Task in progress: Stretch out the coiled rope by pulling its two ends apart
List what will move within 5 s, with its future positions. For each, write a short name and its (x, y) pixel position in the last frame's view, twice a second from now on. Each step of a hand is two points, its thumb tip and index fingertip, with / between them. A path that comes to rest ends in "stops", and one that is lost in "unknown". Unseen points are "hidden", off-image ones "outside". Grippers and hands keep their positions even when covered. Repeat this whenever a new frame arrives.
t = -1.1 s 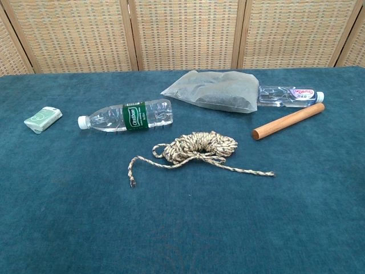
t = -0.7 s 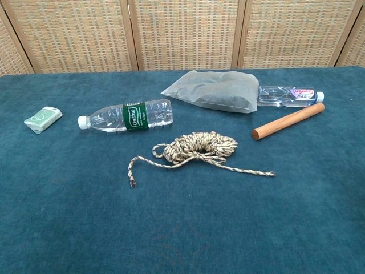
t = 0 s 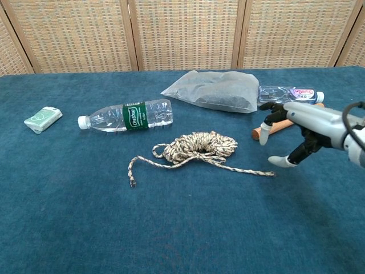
left robot hand: outside outside outside outside outside (21, 163)/(58, 117) (92, 170)/(122, 150) (118, 184)/(142, 172) (128, 183)/(141, 177) (131, 182)/(138, 179) (132, 181)/(136, 179)
right robot hand: (270, 159)/(262, 143) (265, 171)/(260, 160) (262, 177)/(259, 170) (261, 176)/(260, 173) (260, 175)/(259, 172) (259, 173)/(258, 171) (259, 172)/(258, 170) (259, 170)/(258, 168) (261, 169)/(260, 167) stops

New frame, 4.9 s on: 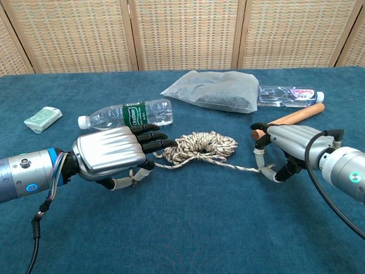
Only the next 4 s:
coiled beige braided rope: (199, 150) (199, 150) (198, 149) (197, 147) (196, 144) (192, 142) (190, 143) (193, 150) (193, 150)
left robot hand: (132, 181)/(136, 179) (132, 182)/(136, 180) (128, 172)/(131, 171) (87, 147)/(89, 146) (50, 132)/(53, 131) (23, 125)/(26, 124) (19, 124)/(22, 123) (14, 134)/(50, 76) outside
right robot hand: (262, 169)/(261, 167) (261, 168)/(260, 166) (262, 166)/(261, 164) (279, 155)/(277, 152) (303, 146)/(301, 143) (322, 143)/(320, 141) (328, 144)/(327, 142) (332, 159)/(309, 99) outside

